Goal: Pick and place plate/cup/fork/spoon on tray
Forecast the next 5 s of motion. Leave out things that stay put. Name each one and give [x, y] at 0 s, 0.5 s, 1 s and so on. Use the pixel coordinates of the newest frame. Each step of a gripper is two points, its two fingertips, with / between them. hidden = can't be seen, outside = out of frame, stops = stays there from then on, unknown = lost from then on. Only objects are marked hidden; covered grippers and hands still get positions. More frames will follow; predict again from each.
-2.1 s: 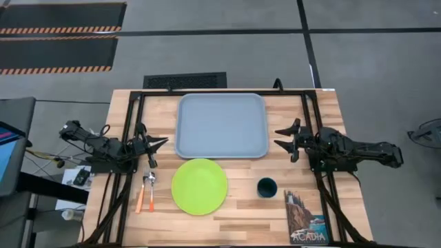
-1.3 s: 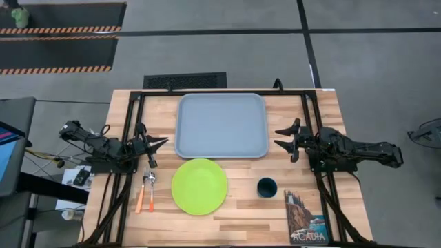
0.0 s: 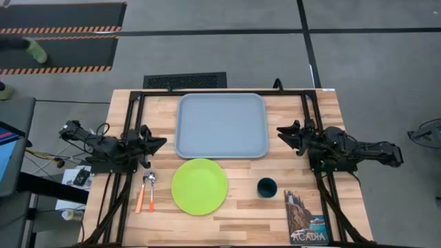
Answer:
spoon with orange handle: [152, 191] [152, 191] [152, 191] [152, 191] hidden hidden hidden [164, 179] hidden hidden [192, 126]
robot's left gripper: [166, 139]/[167, 140] [162, 135]/[159, 142] [163, 161]/[167, 166] [154, 185]/[162, 190] [149, 193]/[158, 195] [153, 194]/[158, 195] [157, 193]/[157, 193] [163, 186]/[163, 186] [172, 159]/[172, 159] [186, 123]/[186, 123] [194, 125]/[194, 125]

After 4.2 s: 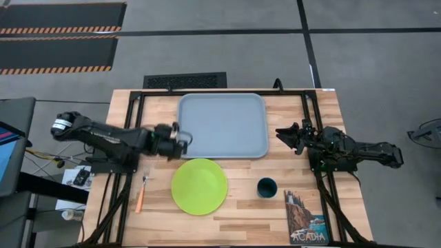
robot's left gripper: [176, 141]/[177, 141] [191, 121]/[191, 121] [193, 127]/[193, 127] [193, 125]/[193, 125] [190, 126]/[190, 126] [189, 126]/[192, 127] [182, 141]/[186, 142] [168, 162]/[172, 164] [156, 176]/[166, 179] [141, 184]/[152, 186] [139, 189]/[149, 189]

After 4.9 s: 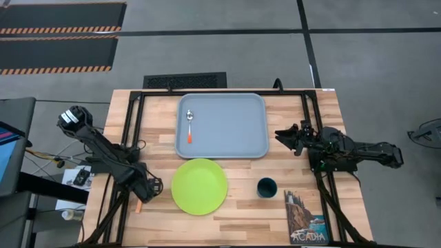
fork with orange handle: [143, 191] [151, 187] [159, 183] [171, 162] [189, 121] [199, 123] stops
robot's left gripper: [137, 189]/[149, 189] [144, 189]/[149, 189] [150, 187]/[151, 187] [176, 164]/[177, 164] [186, 116]/[187, 116] [199, 121]/[200, 121] [198, 121]/[199, 121] [197, 120]/[198, 120] [197, 121]/[199, 121] stops

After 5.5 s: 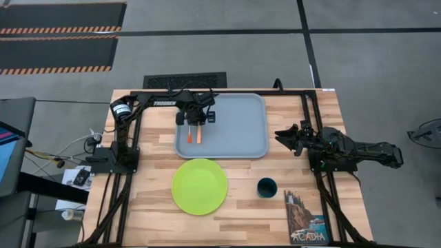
robot's left gripper: [198, 124]/[201, 124] [200, 122]/[202, 123] [207, 123]/[210, 124] [203, 142]/[205, 145] [181, 161]/[188, 170] [165, 164]/[175, 168] [172, 168]/[180, 169] [173, 171]/[181, 172] [173, 171]/[181, 171] [176, 173]/[183, 174] [177, 174]/[178, 174]

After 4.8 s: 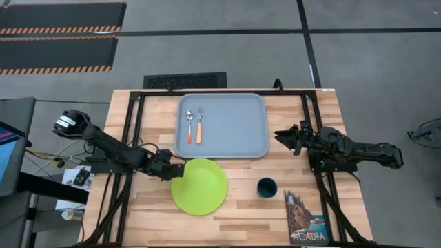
green plate: [199, 187] [206, 190] [213, 194] [218, 185] [220, 157] [222, 130] [226, 123] [228, 126] stops
robot's left gripper: [176, 174]/[180, 174] [179, 175]/[179, 175] [187, 188]/[187, 188] [200, 178]/[200, 178] [206, 144]/[206, 144] [201, 125]/[201, 125] [204, 122]/[204, 122] stops

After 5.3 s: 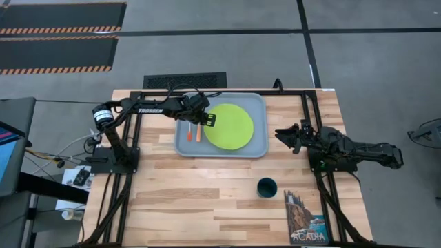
robot's left gripper: [204, 119]/[207, 120] [203, 119]/[210, 120] [208, 117]/[213, 120] [223, 123]/[228, 129] [244, 137]/[247, 144] [251, 137]/[254, 143] [256, 142]/[259, 149] [264, 158]/[266, 167] [264, 168]/[265, 177] [265, 163]/[267, 172] [264, 164]/[266, 173]
robot's right gripper: [276, 135]/[276, 131] [275, 135]/[276, 131] [275, 135]/[276, 131] [275, 139]/[275, 135] [277, 137]/[276, 132] [299, 136]/[293, 128] [296, 141]/[291, 133] [295, 142]/[291, 134] stops

